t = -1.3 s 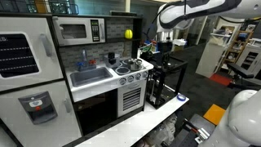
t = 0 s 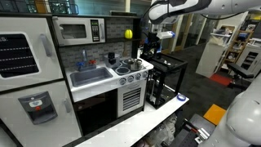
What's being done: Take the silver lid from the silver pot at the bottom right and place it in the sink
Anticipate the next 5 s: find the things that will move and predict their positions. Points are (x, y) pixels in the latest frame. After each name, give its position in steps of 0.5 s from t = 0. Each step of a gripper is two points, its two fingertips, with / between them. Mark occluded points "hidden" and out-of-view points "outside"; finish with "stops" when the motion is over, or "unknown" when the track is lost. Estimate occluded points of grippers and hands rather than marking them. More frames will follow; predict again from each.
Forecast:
silver pot lid: (135, 62) (135, 62) (135, 62) (135, 62) (135, 62) (135, 62) (135, 60) (132, 51) (124, 51) (117, 57) (110, 64)
black robot gripper: (143, 59)/(152, 60) (138, 59)/(148, 60) (134, 58)/(144, 59) (131, 59)/(142, 60) (133, 60)/(139, 60) (134, 60)/(137, 60) (134, 57)/(136, 57) (131, 49)/(134, 49) (123, 48)/(126, 48) (116, 54)/(119, 55) (110, 61)/(112, 61)

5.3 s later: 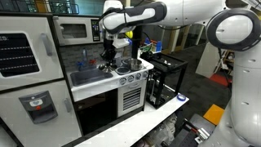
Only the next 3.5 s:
silver pot lid: (106, 68) (103, 72) (100, 74) (97, 74) (96, 74) stops
grey toy coffee maker: (113, 60) (114, 60) (115, 59) (116, 59) stops
black robot gripper: (106, 65)/(108, 65) (102, 69)/(104, 69) (98, 70)/(101, 71) (95, 70)/(98, 71) (95, 72)/(98, 72) (94, 73)/(98, 74) (91, 71)/(101, 73) (97, 65)/(109, 66)

